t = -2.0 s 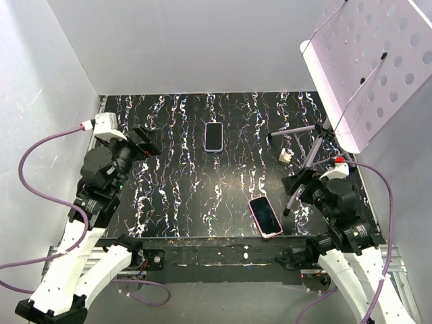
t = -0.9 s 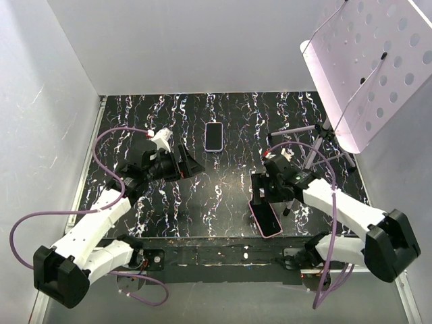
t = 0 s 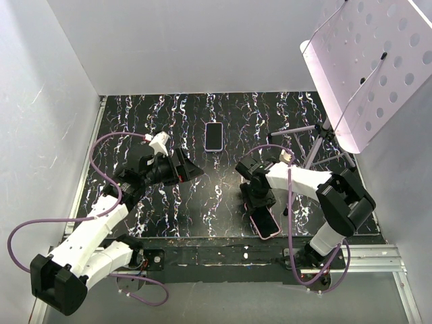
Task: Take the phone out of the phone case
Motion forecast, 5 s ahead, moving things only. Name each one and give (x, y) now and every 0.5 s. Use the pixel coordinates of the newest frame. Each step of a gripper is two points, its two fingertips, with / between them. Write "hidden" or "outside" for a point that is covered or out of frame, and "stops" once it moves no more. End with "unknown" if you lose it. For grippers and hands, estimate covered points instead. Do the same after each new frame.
black phone: (263, 218) (242, 201) (224, 194) (220, 193) (225, 195) (229, 197) (234, 193) (240, 189) (239, 187) (241, 185) (243, 182)
pink phone case: (263, 218) (242, 201) (224, 194) (220, 193) (225, 195) (229, 197) (234, 193) (240, 189) (239, 187) (241, 185) (243, 182)
robot's left gripper: (186, 176)/(203, 171) (201, 203)/(214, 194) (204, 203)/(216, 203) (214, 201)/(217, 201) (220, 203)/(221, 203) (223, 209)/(223, 209) (228, 202)/(228, 202) (222, 205)/(224, 205) (223, 204)/(224, 205) (224, 203)/(223, 204) (227, 200)/(226, 202)
robot's right gripper: (252, 213)/(265, 209) (232, 193)/(249, 191) (215, 185)/(231, 187) (213, 183)/(227, 187) (225, 189)/(238, 188) (234, 192)/(237, 190) (233, 185)/(233, 185) (242, 181)/(242, 180) (239, 180)/(239, 180) (242, 177)/(242, 177) (246, 173)/(245, 173)

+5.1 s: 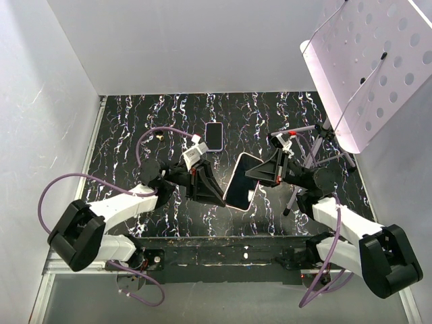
black phone: (243, 182) (244, 181) (248, 179) (247, 179) (248, 179) (248, 179) (250, 176) (254, 173) (253, 169) (252, 166) (249, 166)
pink phone case: (243, 182) (244, 181) (248, 179) (247, 179) (248, 179) (248, 179) (250, 176) (254, 173) (253, 169) (252, 166) (249, 166)
robot's left gripper: (228, 202)/(226, 203) (233, 188)/(231, 194) (220, 196)/(216, 206) (227, 192)/(225, 195) (229, 195)/(227, 198) (230, 196)/(228, 198) (231, 195)/(230, 197) (240, 194)/(239, 195) (242, 189)/(241, 190) (243, 183)/(244, 183) (238, 184)/(239, 184)
robot's right gripper: (244, 173)/(243, 173) (246, 175)/(245, 175) (249, 170)/(248, 170) (249, 169)/(248, 169) (248, 169)/(247, 170) (248, 169)/(247, 169) (250, 168)/(249, 169) (251, 160)/(250, 161) (254, 156)/(253, 157) (249, 153)/(249, 153) (245, 155)/(244, 155)

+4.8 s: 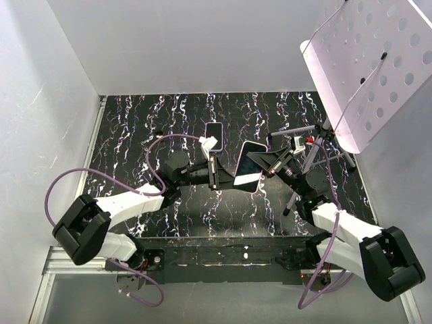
black phone: (250, 167) (246, 164) (241, 162) (242, 163) (244, 161) (241, 160) (241, 160) (240, 166) (238, 171) (235, 167) (231, 159)
pink phone case: (250, 167) (246, 164) (241, 162) (242, 163) (244, 161) (241, 160) (241, 160) (240, 166) (238, 171) (235, 167) (231, 159)
robot's left gripper: (242, 184)/(243, 184) (233, 177)/(234, 178) (230, 176)/(232, 176) (241, 184)/(241, 183) (238, 171)/(239, 171) (235, 170)/(237, 170) (241, 183)/(240, 184) (234, 187)/(235, 188) (228, 190)/(229, 191) (222, 187)/(223, 188) (210, 167)/(215, 169)
robot's right gripper: (247, 153)/(247, 154) (245, 151)/(244, 152) (239, 148)/(238, 150) (238, 150)/(237, 151) (243, 142)/(242, 143) (240, 140)/(239, 141) (236, 146)/(236, 146) (237, 154)/(237, 154) (228, 172)/(230, 170) (226, 170)/(226, 170) (221, 148)/(220, 148)

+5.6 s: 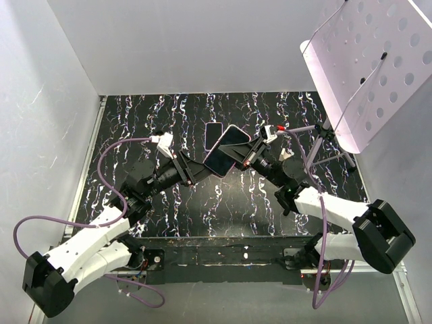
black phone: (227, 151) (230, 161) (231, 161) (232, 159) (233, 159) (233, 158) (231, 154) (229, 150) (227, 148) (224, 151) (206, 139)
pink phone case: (227, 151) (230, 161) (231, 161) (232, 159) (233, 159) (233, 158) (231, 154) (229, 150) (227, 148) (224, 151) (206, 139)
robot's left gripper: (210, 168)/(216, 167) (209, 183)/(216, 186) (209, 185)/(209, 187) (216, 176)/(217, 175) (216, 176)/(218, 173) (216, 174)/(219, 169) (217, 168)/(219, 163) (219, 168)/(220, 166) (219, 166)/(219, 164) (215, 166)/(215, 164) (204, 152)/(204, 151)
robot's right gripper: (219, 147)/(218, 147) (226, 156)/(225, 157) (225, 156)/(225, 157) (225, 155)/(225, 156) (226, 155)/(225, 156) (225, 154)/(225, 154) (226, 150)/(226, 150) (221, 147)/(221, 147) (218, 147)/(218, 148) (212, 153)/(213, 153) (211, 178)/(215, 177)

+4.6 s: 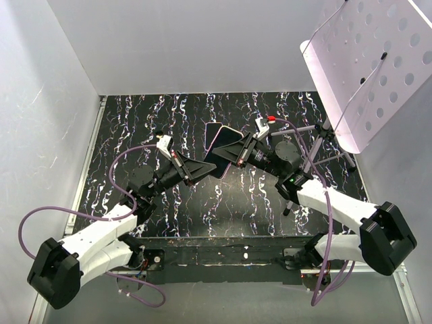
black phone: (223, 152) (201, 135) (202, 134) (198, 136) (189, 133) (186, 137) (182, 141) (163, 136) (144, 131) (136, 128) (130, 128)
pink phone case: (223, 152) (201, 135) (202, 134) (198, 136) (189, 133) (188, 137) (201, 147) (219, 155) (237, 163) stops
robot's left gripper: (215, 165)/(215, 164) (198, 147)/(198, 146) (199, 145)/(199, 144) (197, 148)/(196, 146) (192, 144)/(191, 143) (192, 151)/(191, 150) (201, 154)/(201, 153) (196, 154)/(197, 153) (157, 139)/(158, 137) (142, 143)/(143, 143) (131, 139)/(132, 138)
robot's right gripper: (212, 152)/(213, 152) (213, 180)/(216, 179) (203, 164)/(206, 162) (200, 157)/(202, 157) (196, 149)/(197, 149) (198, 150)/(200, 150) (224, 152)/(226, 153) (239, 159)/(241, 159) (252, 172)/(254, 172) (253, 167)/(254, 168) (254, 169)/(255, 169)

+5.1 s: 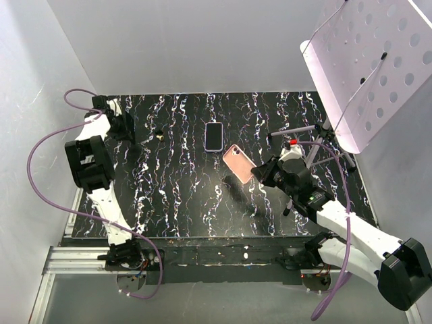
black phone: (129, 128) (123, 130) (119, 133) stops
pink phone case: (240, 164) (240, 162) (240, 161) (243, 161) (246, 148) (248, 138) stops
phone with lavender case: (214, 137) (214, 137) (214, 137) (214, 137) (214, 137) (214, 137) (214, 137) (214, 137) (214, 137) (206, 153) (197, 173)
robot's left gripper: (129, 139)/(131, 139) (120, 149)/(123, 148) (110, 152)/(127, 146) (109, 155)/(130, 145) (161, 153)/(181, 146) (167, 160)/(187, 159) (172, 163)/(192, 162) (195, 159)/(215, 156) (202, 143)/(223, 141) (207, 143)/(220, 144) (187, 177)/(207, 180)
robot's right gripper: (253, 169)/(255, 169) (253, 167)/(255, 168) (254, 166)/(255, 167) (255, 165)/(257, 166) (253, 140)/(255, 141) (257, 142)/(258, 143) (246, 146)/(260, 149) (245, 174)/(259, 173) (251, 181)/(265, 179) (253, 182)/(266, 181) (251, 184)/(264, 183)

